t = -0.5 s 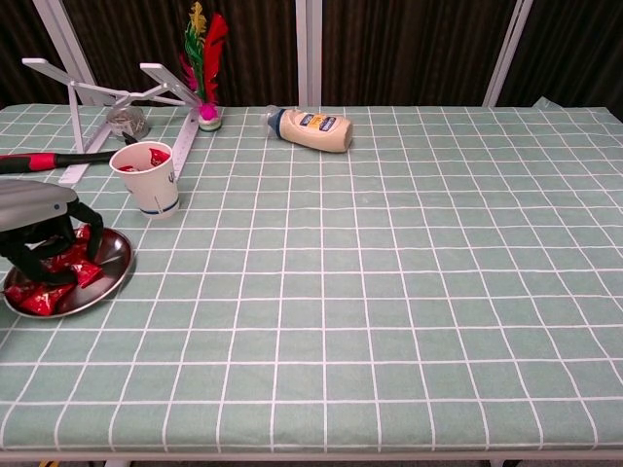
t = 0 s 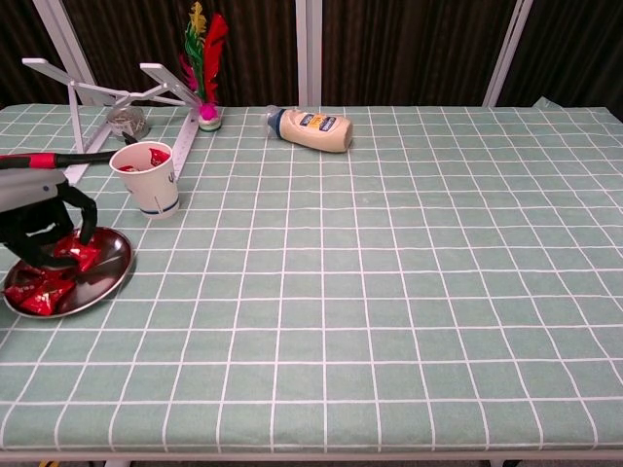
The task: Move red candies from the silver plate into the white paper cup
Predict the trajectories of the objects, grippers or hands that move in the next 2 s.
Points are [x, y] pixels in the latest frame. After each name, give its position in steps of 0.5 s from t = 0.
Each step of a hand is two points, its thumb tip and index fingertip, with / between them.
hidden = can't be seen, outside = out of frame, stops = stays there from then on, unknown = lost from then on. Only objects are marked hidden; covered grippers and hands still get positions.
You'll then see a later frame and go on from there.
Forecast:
red wrapped candy: [81, 255] [96, 141] [124, 149] [143, 161] [143, 161]
black five-fingered robot hand: [76, 263]/[84, 241] [98, 150]/[101, 130] [116, 153]/[125, 131] [82, 155]/[106, 120] [10, 182]/[31, 143]

